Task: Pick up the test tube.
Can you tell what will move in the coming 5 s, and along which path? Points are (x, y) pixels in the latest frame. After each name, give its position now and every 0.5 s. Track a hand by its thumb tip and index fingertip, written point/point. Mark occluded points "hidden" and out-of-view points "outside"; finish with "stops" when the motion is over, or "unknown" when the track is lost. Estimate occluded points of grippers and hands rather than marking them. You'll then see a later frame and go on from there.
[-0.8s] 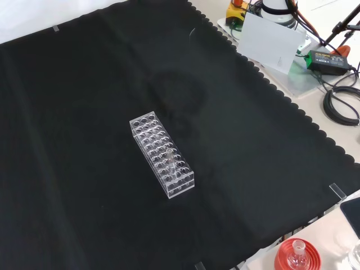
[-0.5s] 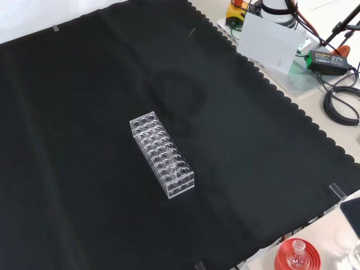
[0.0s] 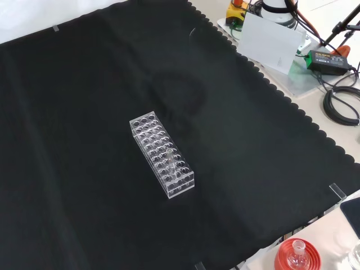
black and white robot hand: outside outside outside outside outside (184, 29)/(134, 25) (185, 62)/(137, 64) (193, 92)/(147, 98) (200, 117)/(154, 127) (199, 136)/(157, 146) (197, 147)/(158, 158)

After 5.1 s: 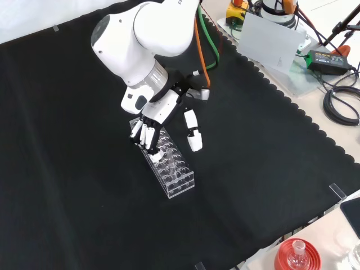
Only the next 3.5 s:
clear glass test tube: (172, 164) (172, 164) (173, 165) (174, 165) (173, 165) (173, 163) (172, 158) (169, 149)
black and white robot hand: (196, 150)/(158, 160) (195, 153)/(164, 162) (192, 156)/(167, 163) (183, 160)/(170, 163) (180, 160)/(170, 163) (179, 157)/(170, 160) (178, 150)/(169, 153) (176, 140)/(166, 142)

